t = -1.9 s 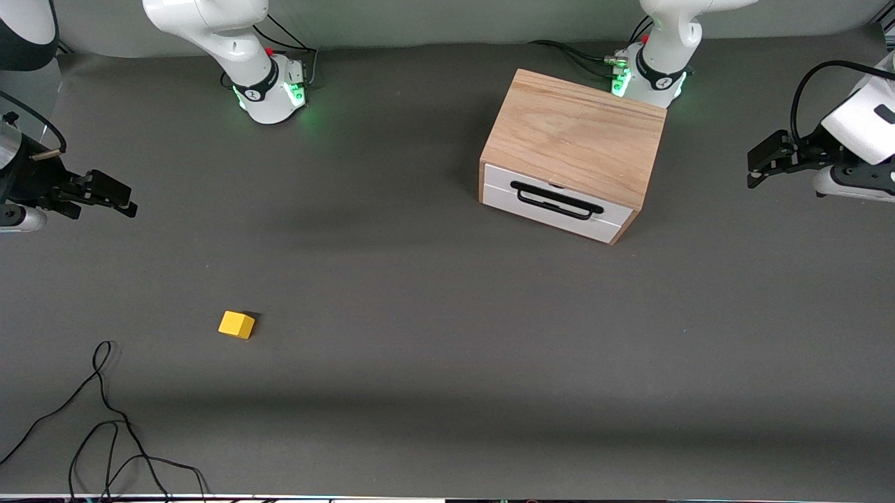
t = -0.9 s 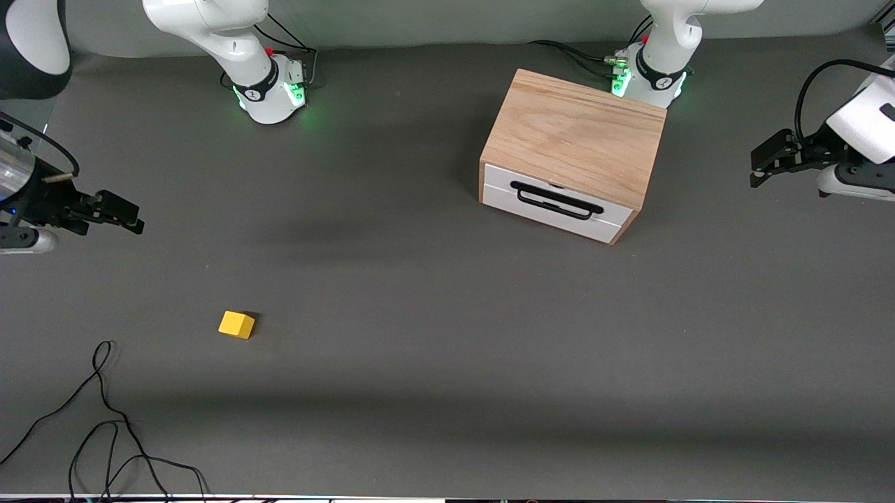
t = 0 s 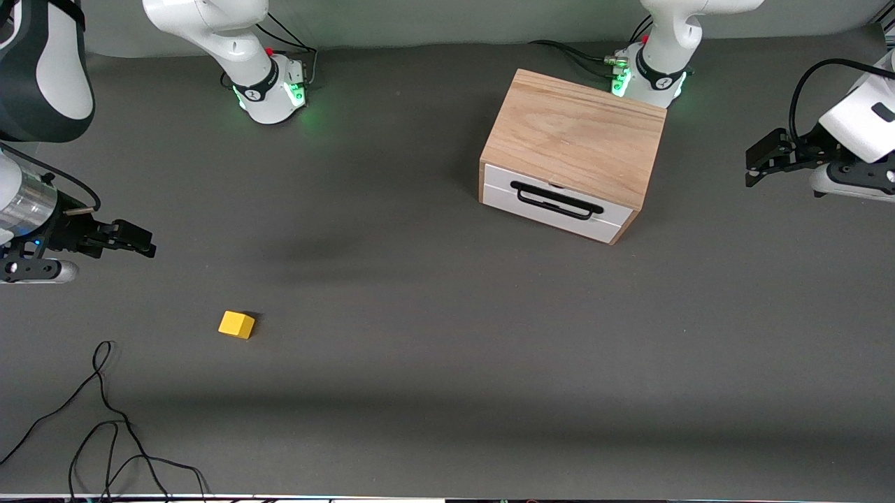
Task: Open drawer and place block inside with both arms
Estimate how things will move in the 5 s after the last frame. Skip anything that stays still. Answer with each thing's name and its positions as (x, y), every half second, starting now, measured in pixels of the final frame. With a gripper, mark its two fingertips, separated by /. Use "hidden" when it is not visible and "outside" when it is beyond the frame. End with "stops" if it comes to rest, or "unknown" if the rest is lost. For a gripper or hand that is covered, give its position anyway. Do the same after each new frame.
robot's left gripper: (751, 181)/(814, 190) (748, 181)/(811, 190) (748, 181)/(811, 190) (750, 181)/(814, 190) (750, 181)/(813, 190) (749, 181)/(812, 190) (742, 181)/(803, 190) (691, 195)/(747, 190) (611, 225)/(652, 199) (573, 238)/(596, 202) (559, 243)/(576, 206)
robot's right gripper: (102, 253)/(151, 252) (109, 262)/(158, 262) (112, 262)/(160, 262) (113, 262)/(161, 262) (119, 263)/(166, 263) (130, 275)/(176, 276) (131, 276)/(177, 276) (133, 280)/(179, 280) (140, 287)/(185, 287) stops

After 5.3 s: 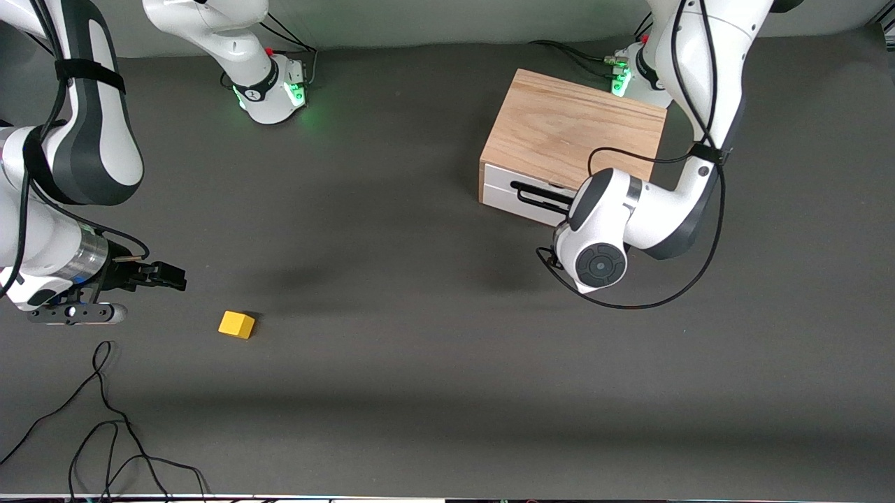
yellow block: (236, 324) (236, 324) (236, 324) (236, 324) (236, 324) (236, 324) (235, 325) (251, 312) (367, 260) (504, 200) hidden
white-fronted wooden drawer: (565, 176) (563, 184) (560, 191) (558, 200) (555, 209) (552, 218) stops
robot's left gripper: (555, 245)/(571, 208) (552, 248)/(566, 212) (547, 267)/(561, 231) (542, 295)/(554, 257) (552, 308)/(566, 269) (578, 286)/(596, 243) (640, 241)/(684, 209) (679, 243)/(734, 239) (703, 252)/(763, 253) (702, 222)/(760, 216) (730, 208)/(789, 210)
robot's right gripper: (136, 286)/(182, 286) (137, 286)/(182, 285) (143, 286)/(187, 286) (172, 301)/(212, 301) (196, 318)/(233, 319) (214, 318)/(249, 319) (222, 326)/(242, 327) (233, 315)/(255, 318) (326, 242)/(353, 248) (486, 188)/(513, 193) (509, 192)/(534, 196)

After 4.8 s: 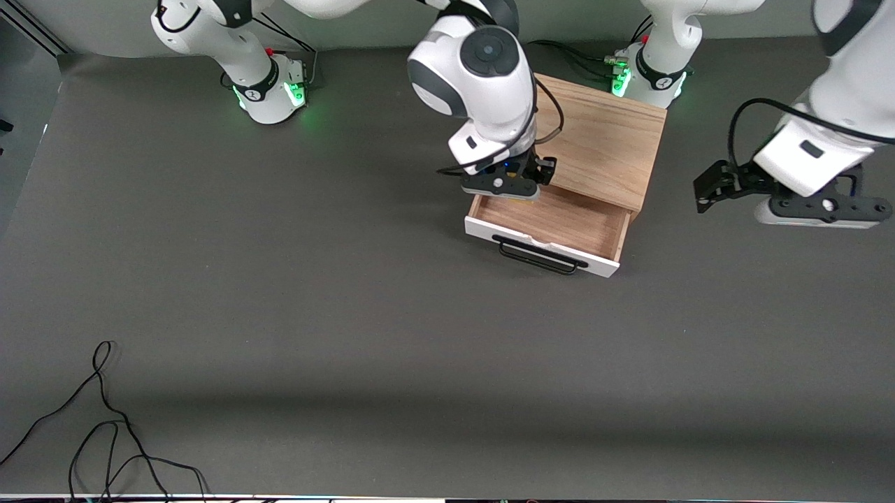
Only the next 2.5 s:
robot's left gripper: (703, 207)/(763, 209) (742, 201)/(803, 203) (756, 196)/(817, 199) (753, 198)/(816, 201) (757, 201)/(821, 204) (759, 201)/(824, 204)
robot's right gripper: (508, 185)/(534, 188) (508, 201)/(531, 205) (511, 211)/(534, 215) (511, 209)/(546, 215) (487, 211)/(534, 219) (284, 255)/(332, 263)

